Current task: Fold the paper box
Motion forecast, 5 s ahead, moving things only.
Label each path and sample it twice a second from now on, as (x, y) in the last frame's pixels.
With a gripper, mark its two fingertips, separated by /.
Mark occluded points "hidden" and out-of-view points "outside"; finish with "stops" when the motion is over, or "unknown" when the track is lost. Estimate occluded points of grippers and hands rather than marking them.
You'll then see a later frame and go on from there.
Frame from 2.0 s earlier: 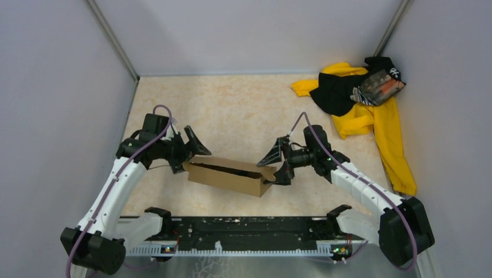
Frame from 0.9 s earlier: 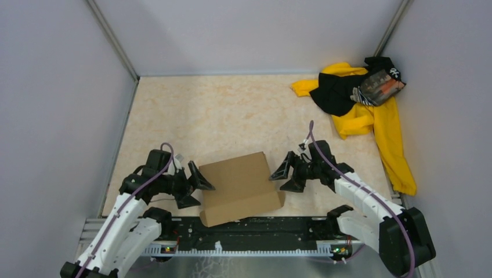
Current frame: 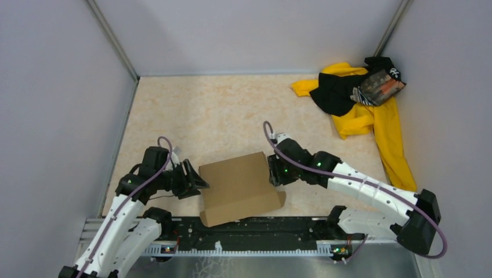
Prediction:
brown cardboard box: (239, 188) (239, 188) (239, 188) (239, 189) (239, 189) (239, 189) (239, 189) (239, 189) (240, 184) (243, 171) (248, 161)
robot's left gripper: (200, 192)/(209, 186) (200, 187)/(204, 184) (202, 188)/(204, 187) (203, 190)/(206, 189) (211, 198)/(215, 197) (211, 205)/(215, 205) (208, 196)/(216, 195) (202, 204)/(211, 202) (201, 204)/(212, 201) (207, 178)/(217, 173) (213, 150)/(223, 147)
robot's right gripper: (271, 179)/(279, 176) (273, 181)/(277, 180) (270, 185)/(273, 183) (270, 189)/(273, 188) (270, 189)/(273, 187) (270, 189)/(274, 187) (268, 189)/(274, 187) (267, 190)/(277, 186) (267, 188)/(275, 186) (269, 182)/(277, 180) (269, 183)/(276, 181)

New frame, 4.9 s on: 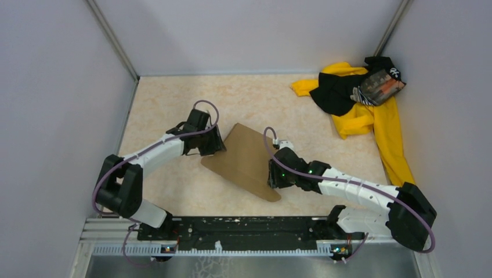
robot's left gripper: (214, 151)/(224, 148) (192, 137)/(203, 132) (191, 157)/(201, 152) (196, 174)/(205, 167) (198, 175)/(207, 167) (199, 175)/(207, 167) (200, 179)/(207, 171) (207, 181)/(214, 173) (217, 179)/(225, 172) (219, 167)/(228, 161) (213, 163)/(222, 157)
robot's right gripper: (269, 182)/(276, 181) (268, 180)/(280, 176) (260, 151)/(270, 146) (254, 157)/(262, 149) (247, 162)/(253, 153) (249, 163)/(255, 154) (257, 129)/(266, 123) (263, 146)/(271, 140) (269, 147)/(278, 143) (269, 154)/(278, 150) (269, 158)/(278, 154)

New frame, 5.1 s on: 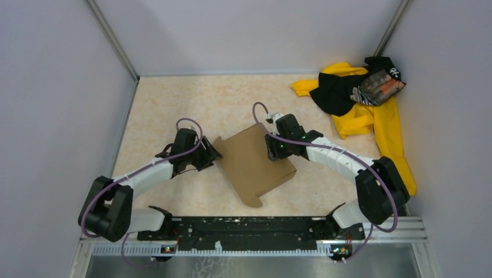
robot's left gripper: (213, 162)/(222, 156) (209, 165)/(218, 158) (209, 174)/(218, 166) (217, 167)/(224, 159) (222, 163)/(228, 155) (215, 170)/(222, 162) (219, 156)/(226, 148) (226, 154)/(231, 148) (223, 144)/(226, 138) (230, 151)/(234, 146) (232, 157)/(235, 153)
robot's right gripper: (269, 157)/(278, 153) (270, 153)/(278, 151) (271, 147)/(281, 144) (273, 141)/(282, 137) (274, 143)/(283, 139) (249, 156)/(256, 149) (247, 165)/(254, 159) (245, 165)/(253, 159) (243, 165)/(250, 160) (241, 165)/(249, 160) (239, 163)/(247, 158)

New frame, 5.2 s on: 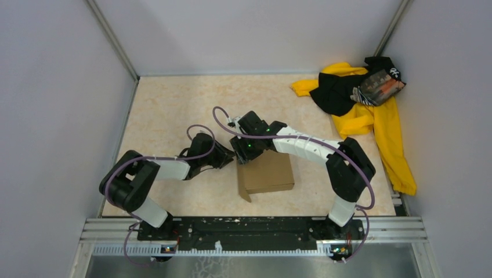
brown cardboard box: (264, 160) (266, 161) (265, 164) (267, 164) (268, 164) (268, 164) (265, 164) (261, 162) (257, 161) (254, 158) (251, 156)
robot's left gripper: (232, 158)/(236, 154) (238, 157)/(241, 153) (240, 157)/(243, 152) (240, 158)/(244, 153) (240, 159)/(244, 154) (240, 159)/(244, 154) (240, 159)/(244, 154) (237, 157)/(240, 152) (231, 157)/(234, 152) (225, 157)/(229, 152) (225, 151)/(229, 146)
robot's right gripper: (239, 163)/(246, 158) (237, 164)/(244, 160) (236, 163)/(243, 159) (238, 162)/(246, 158) (241, 154)/(250, 149) (299, 143)/(304, 144) (297, 160)/(301, 161) (286, 159)/(289, 160) (280, 157)/(284, 157) (275, 155)/(278, 155) (278, 156)/(282, 156)

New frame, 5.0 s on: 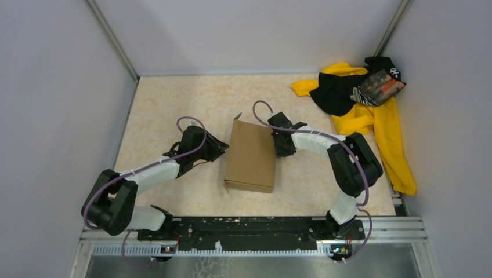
brown cardboard box: (251, 156) (252, 161) (252, 162) (253, 162) (254, 162) (255, 161) stops
robot's left gripper: (225, 151)/(229, 145) (224, 156)/(227, 151) (224, 157)/(228, 152) (225, 159)/(229, 154) (229, 158)/(233, 153) stops
robot's right gripper: (279, 156)/(283, 156) (285, 161)/(290, 159) (289, 152)/(294, 150) (283, 154)/(288, 152) (290, 158)/(294, 155) (295, 160)/(298, 157) (296, 161)/(300, 158) (286, 155)/(292, 153) (281, 154)/(287, 152) (285, 159)/(289, 158) (285, 160)/(289, 159)

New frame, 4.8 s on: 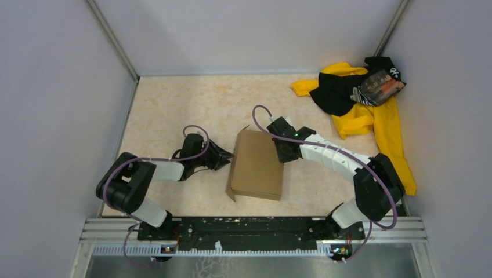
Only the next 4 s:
brown cardboard box: (257, 164) (257, 164) (255, 164) (250, 160) (248, 159) (249, 160) (249, 159) (250, 157) (249, 153)
robot's left gripper: (230, 160)/(233, 155) (230, 160)/(233, 154) (229, 160)/(233, 154) (222, 159)/(225, 153) (220, 159)/(223, 153) (220, 159)/(223, 153) (221, 159)/(224, 153) (224, 157)/(227, 151) (224, 154)/(227, 148)
robot's right gripper: (285, 160)/(288, 159) (285, 159)/(289, 158) (283, 159)/(288, 158) (273, 153)/(278, 152) (269, 149)/(274, 148) (273, 151)/(277, 150) (275, 152)/(278, 152) (272, 150)/(275, 150) (269, 146)/(273, 146)

